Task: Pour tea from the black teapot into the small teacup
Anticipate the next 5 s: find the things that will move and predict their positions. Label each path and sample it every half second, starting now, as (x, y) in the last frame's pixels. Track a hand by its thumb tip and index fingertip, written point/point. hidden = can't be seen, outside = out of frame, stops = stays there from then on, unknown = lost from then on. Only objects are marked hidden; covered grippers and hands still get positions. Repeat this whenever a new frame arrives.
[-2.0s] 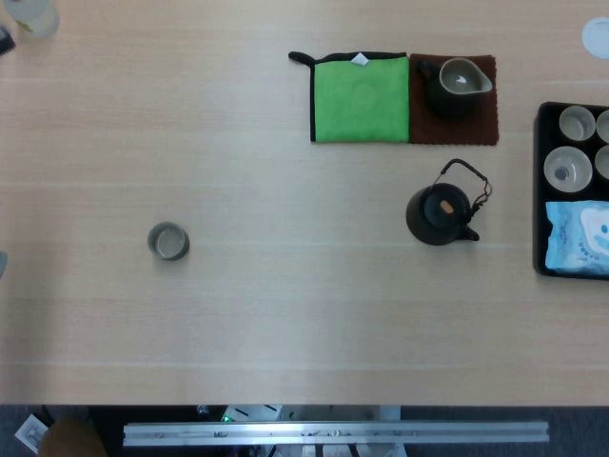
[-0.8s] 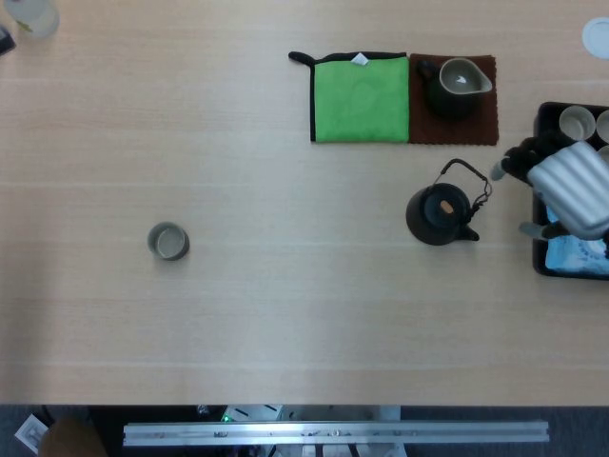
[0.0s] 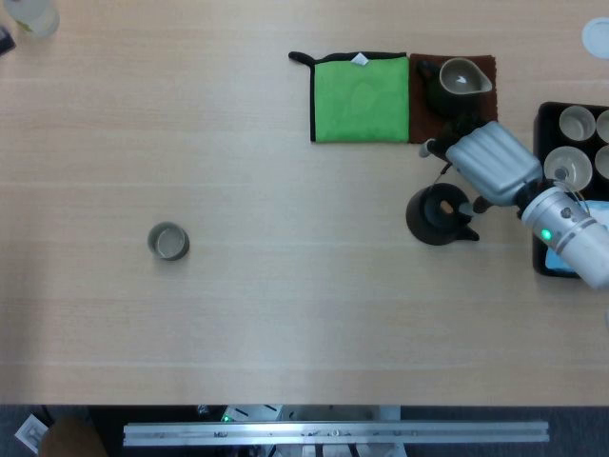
black teapot: (442, 212) (442, 212) (446, 224) (448, 230) (449, 232) (449, 232) (443, 234) (438, 241) stops
right robot hand: (462, 208)/(423, 153) (481, 212)/(444, 159) (502, 229)/(465, 172) (515, 247)/(476, 188) (520, 251)/(472, 179) (513, 225)/(463, 145) (502, 216)/(450, 142) (495, 235)/(439, 169) (483, 265)/(420, 200) (462, 273)/(390, 208) (442, 270)/(372, 204)

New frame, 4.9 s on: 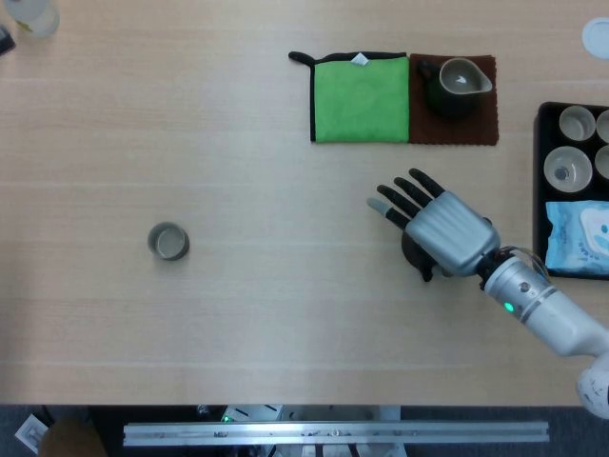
black teapot: (435, 243) (435, 243) (433, 239) (428, 221) (429, 212) (431, 213) (431, 213) (431, 214) stops
right robot hand: (442, 268)/(370, 202) (445, 278)/(380, 214) (441, 266)/(373, 202) (422, 248)/(362, 178) (430, 243)/(373, 168) (463, 235)/(412, 153) (505, 234)/(473, 182) (496, 255)/(462, 205) (497, 266)/(461, 216) (485, 276)/(448, 227) (482, 286)/(444, 239)

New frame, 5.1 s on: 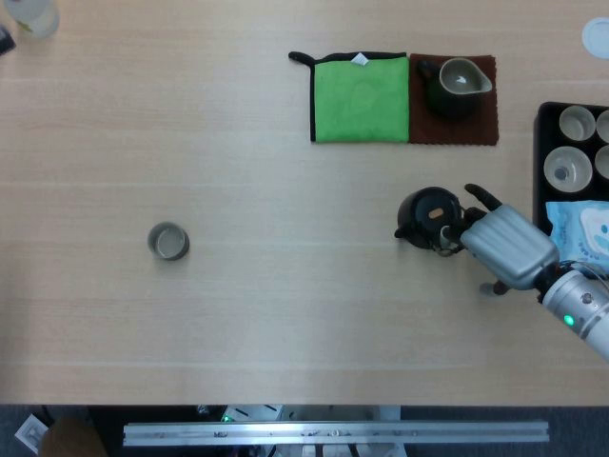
black teapot: (431, 219) (431, 221) (432, 227) (432, 231) (432, 231) (432, 239) (432, 230) (443, 218) (455, 214) (466, 208) (481, 195)
right robot hand: (482, 288)/(444, 242) (480, 293)/(449, 254) (479, 295)/(462, 270) (465, 287)/(466, 269) (449, 272)/(457, 254) (438, 256)/(447, 232) (422, 251)/(447, 221) (428, 237)/(458, 211) (441, 216)/(467, 206) (452, 210)/(478, 200) (466, 198)/(490, 195)

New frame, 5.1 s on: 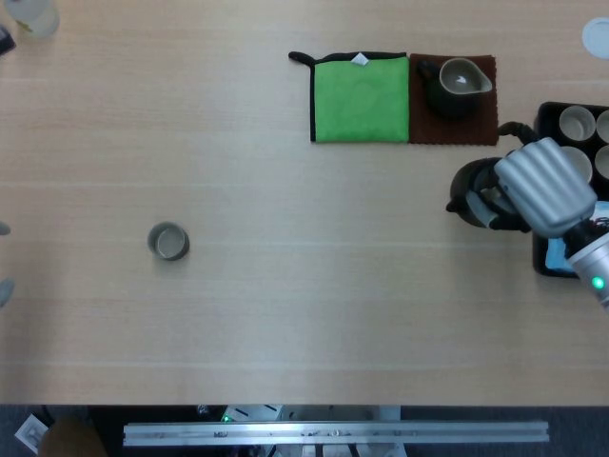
black teapot: (484, 192) (491, 188) (491, 190) (490, 192) (497, 194) (501, 196) (500, 198) (496, 196) (495, 192) (500, 192) (506, 189)
small grey teacup: (168, 241) (168, 241) (168, 241) (168, 241) (168, 241) (168, 241) (170, 242) (189, 232) (245, 228) (277, 247) (291, 248)
left robot hand: (10, 283)/(8, 230) (36, 277)/(38, 219) (113, 273)/(128, 220) (147, 265)/(164, 209) (161, 267)/(178, 212) (162, 265)/(177, 218) (164, 264)/(177, 221) (183, 254)/(196, 211) (234, 248)/(253, 206) (267, 265)/(286, 225) (282, 268)/(301, 228)
right robot hand: (469, 195)/(493, 194) (477, 188)/(501, 188) (477, 189)/(501, 189) (476, 189)/(501, 189) (485, 191)/(508, 189) (489, 192)/(512, 190) (487, 193)/(511, 192) (485, 192)/(508, 190) (486, 188)/(510, 186) (491, 186)/(515, 184) (498, 183)/(521, 182)

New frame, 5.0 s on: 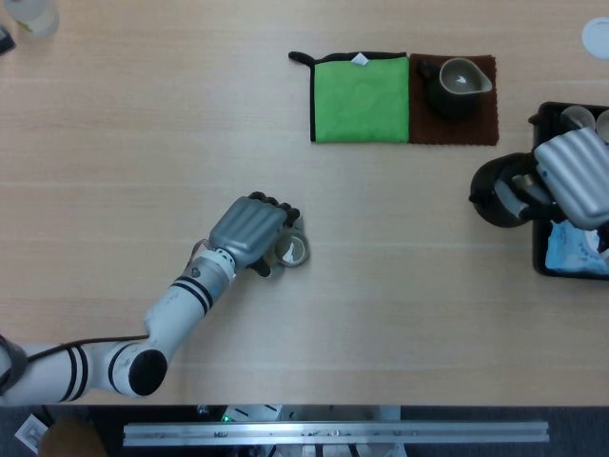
black teapot: (506, 189) (501, 190) (471, 194) (426, 200) (372, 213) (338, 214) (329, 209) (327, 205) (327, 201) (332, 197) (334, 195)
left robot hand: (282, 268)/(301, 228) (277, 264)/(304, 199) (204, 228)/(228, 158) (141, 226)/(156, 147) (123, 236)/(136, 157) (116, 240)/(128, 161) (120, 242)/(132, 162) (121, 242)/(131, 161) (122, 242)/(131, 161) (125, 243)/(136, 163) (126, 243)/(137, 162)
right robot hand: (498, 183)/(521, 182) (493, 185)/(517, 183) (462, 190)/(484, 188) (410, 199)/(432, 194) (351, 215)/(373, 207) (312, 221)/(336, 210) (297, 223)/(321, 210) (293, 226)/(314, 211) (291, 229)/(309, 212) (296, 225)/(314, 208) (298, 226)/(315, 209)

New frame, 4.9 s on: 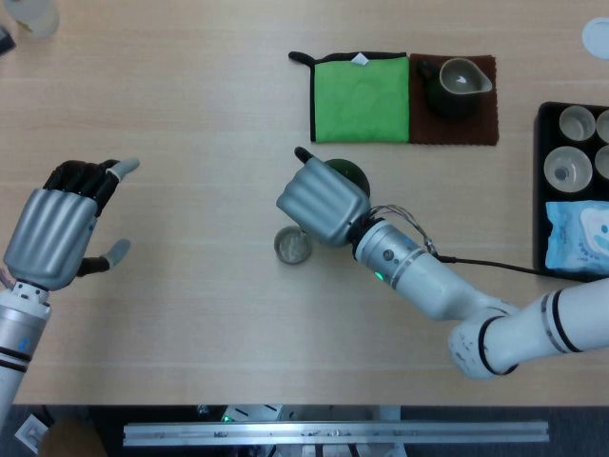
black teapot: (335, 194) (331, 199) (336, 202) (346, 203) (384, 203) (424, 212) (438, 219) (439, 225) stops
left robot hand: (127, 243)/(137, 162) (126, 243)/(137, 163) (129, 243)/(140, 163) (135, 246)/(148, 166) (143, 246)/(158, 169) (148, 248)/(166, 171) (152, 250)/(169, 174) (153, 251)/(170, 176) (155, 252)/(173, 177) stops
right robot hand: (299, 225)/(316, 208) (296, 228)/(314, 211) (303, 223)/(325, 209) (317, 217)/(341, 205) (359, 211)/(384, 202) (404, 219)/(427, 210) (419, 222)/(442, 215) (419, 229)/(440, 222) (421, 231)/(441, 223) stops

